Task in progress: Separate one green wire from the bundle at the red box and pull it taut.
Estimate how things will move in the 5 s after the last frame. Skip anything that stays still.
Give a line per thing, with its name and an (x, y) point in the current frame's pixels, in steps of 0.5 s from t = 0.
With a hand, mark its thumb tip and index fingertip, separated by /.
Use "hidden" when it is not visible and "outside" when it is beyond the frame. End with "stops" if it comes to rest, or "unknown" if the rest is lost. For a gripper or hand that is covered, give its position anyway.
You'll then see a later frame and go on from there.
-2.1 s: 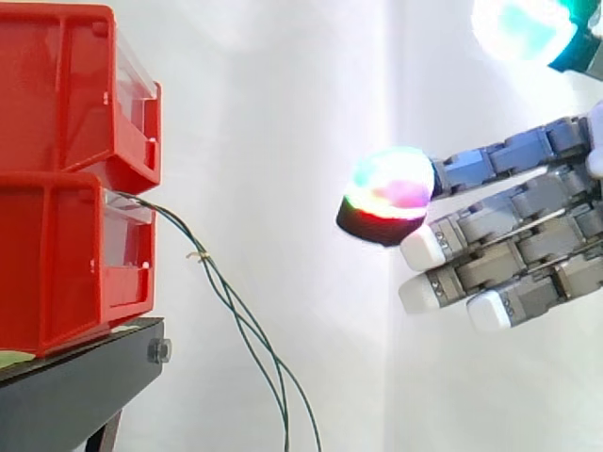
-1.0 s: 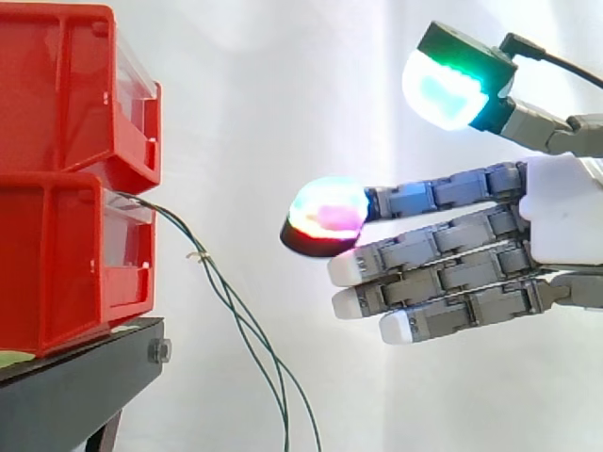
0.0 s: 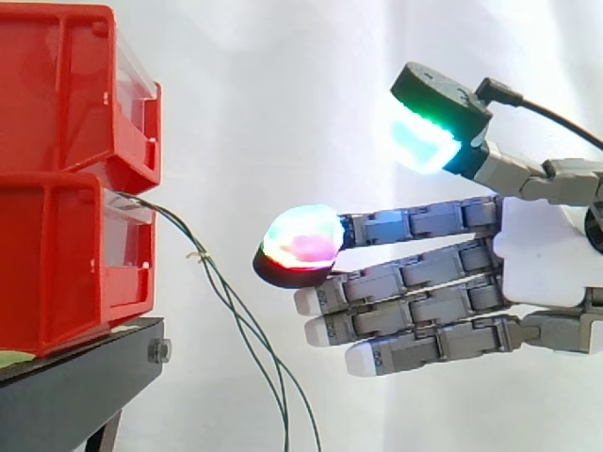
green wire: (245, 309) (245, 309) (245, 309) (245, 309) (247, 308) (256, 307) (270, 302) (303, 287) (315, 274) stops
green wire: (235, 312) (235, 312) (235, 312) (235, 312) (235, 312) (239, 312) (247, 309) (273, 302) (287, 293) stops
green wire: (244, 320) (244, 320) (244, 320) (244, 320) (247, 320) (263, 318) (279, 315) (307, 301) (322, 290) stops
five-fingered robot hand: (393, 135)/(272, 231) (358, 166)/(239, 259) (323, 198)/(206, 288) (292, 228)/(176, 315) (279, 243)/(160, 331) (266, 226)/(158, 316) (254, 239)/(168, 305) (240, 227)/(179, 275) (237, 194)/(177, 255) (227, 205)/(175, 248) (226, 215)/(176, 246)

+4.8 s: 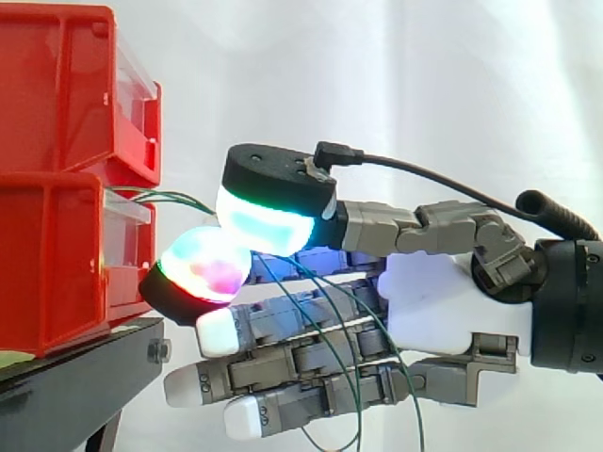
green wire: (318, 277) (319, 269) (319, 265) (319, 260) (317, 252) (321, 241) (321, 240) (320, 236) (320, 241) (316, 248) (334, 250)
green wire: (289, 295) (292, 287) (290, 288) (289, 289) (301, 275) (311, 263) (311, 263) (311, 261) (311, 266) (307, 272) (315, 277)
green wire: (325, 293) (324, 287) (324, 285) (323, 284) (330, 271) (336, 256) (342, 259) (342, 255) (341, 267) (336, 274) (326, 287)
five-fingered robot hand: (225, 221)/(174, 250) (228, 205)/(179, 241) (227, 194)/(177, 237) (225, 182)/(176, 233) (222, 172)/(178, 218) (218, 163)/(182, 204) (217, 170)/(181, 203) (218, 155)/(180, 200) (217, 174)/(183, 207) (221, 172)/(184, 214) (223, 188)/(196, 221)

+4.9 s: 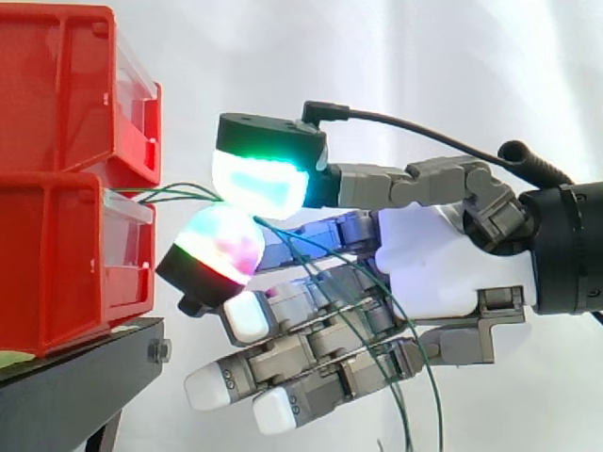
green wire: (331, 251) (347, 246) (364, 240) (378, 235) (401, 213) (423, 204) (437, 198) (445, 196) (447, 197) (441, 197) (432, 218)
green wire: (315, 278) (315, 276) (315, 274) (323, 263) (336, 251) (361, 231) (373, 224) (375, 224) (379, 221) (376, 225) (351, 231)
green wire: (325, 287) (327, 287) (329, 287) (335, 280) (356, 269) (386, 233) (392, 222) (387, 218) (388, 209) (390, 227) (383, 228)
five-fingered robot hand: (221, 188)/(194, 221) (230, 188)/(202, 220) (239, 187)/(210, 219) (253, 178)/(216, 213) (273, 167)/(236, 196) (292, 143)/(257, 184) (306, 147)/(274, 182) (310, 155)/(284, 179) (310, 151)/(287, 177) (317, 158)/(288, 182) (330, 174)/(294, 196)

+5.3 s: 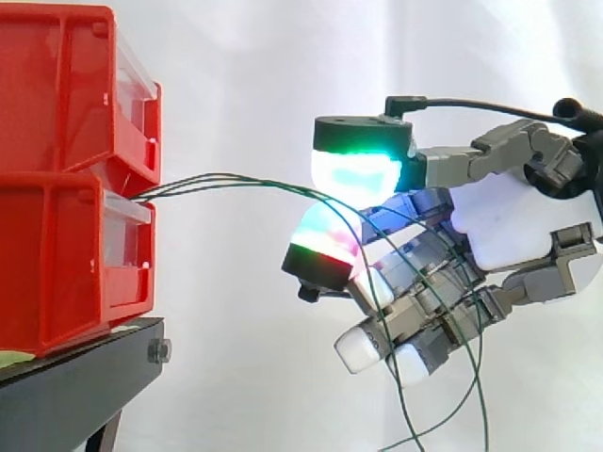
green wire: (432, 230) (427, 223) (417, 227) (427, 221) (437, 214) (448, 202) (445, 191) (431, 172) (405, 148) (408, 158) (393, 192)
green wire: (356, 236) (339, 233) (337, 234) (334, 235) (331, 236) (331, 233) (323, 222) (312, 220) (301, 226) (291, 225) (287, 227)
green wire: (388, 240) (372, 241) (376, 246) (368, 243) (361, 241) (365, 238) (357, 224) (342, 218) (322, 224) (307, 224) (300, 228)
five-fingered robot hand: (321, 186)/(307, 214) (341, 204)/(308, 218) (322, 191)/(318, 227) (335, 190)/(319, 222) (347, 189)/(319, 218) (328, 159)/(321, 211) (307, 145)/(308, 191) (297, 140)/(295, 174) (294, 138)/(286, 166) (296, 147)/(290, 175) (298, 161)/(297, 190)

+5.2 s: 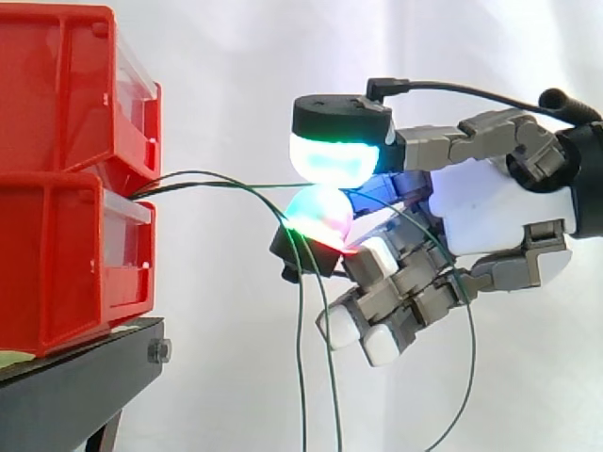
green wire: (387, 205) (404, 233) (426, 219) (429, 206) (424, 195) (422, 192) (411, 178) (412, 176) (406, 188) (399, 204) (386, 226)
green wire: (285, 228) (281, 231) (275, 234) (273, 234) (272, 235) (270, 235) (272, 235) (274, 234) (274, 237) (270, 242) (264, 251)
green wire: (297, 230) (298, 233) (290, 239) (288, 240) (287, 241) (286, 242) (290, 239) (293, 239) (292, 242) (288, 246) (282, 251)
five-fingered robot hand: (299, 167)/(300, 196) (303, 170)/(298, 199) (306, 170)/(296, 200) (307, 170)/(295, 198) (309, 169)/(293, 195) (310, 168)/(291, 192) (299, 131)/(289, 183) (296, 120)/(291, 180) (300, 132)/(294, 189) (305, 149)/(298, 204) (310, 180)/(302, 224)

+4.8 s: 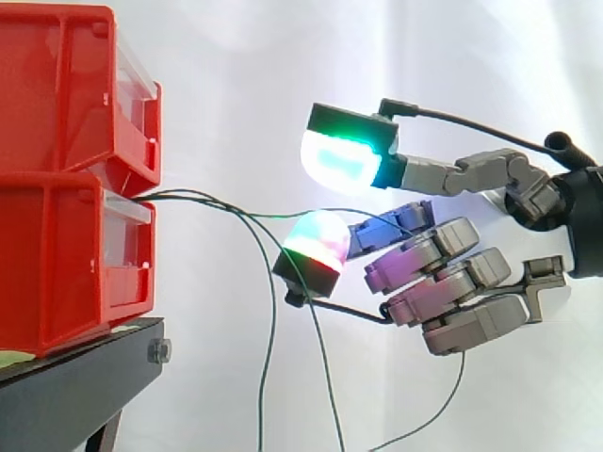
green wire: (390, 223) (381, 230) (383, 232) (385, 222) (388, 213) (387, 215) (384, 225) (376, 240) (358, 260) (342, 278) (344, 257)
green wire: (262, 250) (267, 253) (269, 255) (262, 257) (255, 258) (249, 262) (245, 267) (244, 271) (247, 271) (241, 273) (235, 275)
green wire: (282, 250) (284, 254) (283, 256) (281, 257) (279, 258) (276, 261) (272, 265) (269, 268) (268, 270) (261, 271) (256, 272)
five-fingered robot hand: (308, 166)/(301, 221) (313, 201)/(304, 228) (309, 182)/(301, 225) (307, 173)/(298, 215) (304, 164)/(295, 205) (306, 167)/(295, 207) (310, 177)/(297, 218) (312, 193)/(300, 237) (311, 218)/(302, 266) (301, 242)/(293, 285) (284, 227)/(275, 255)

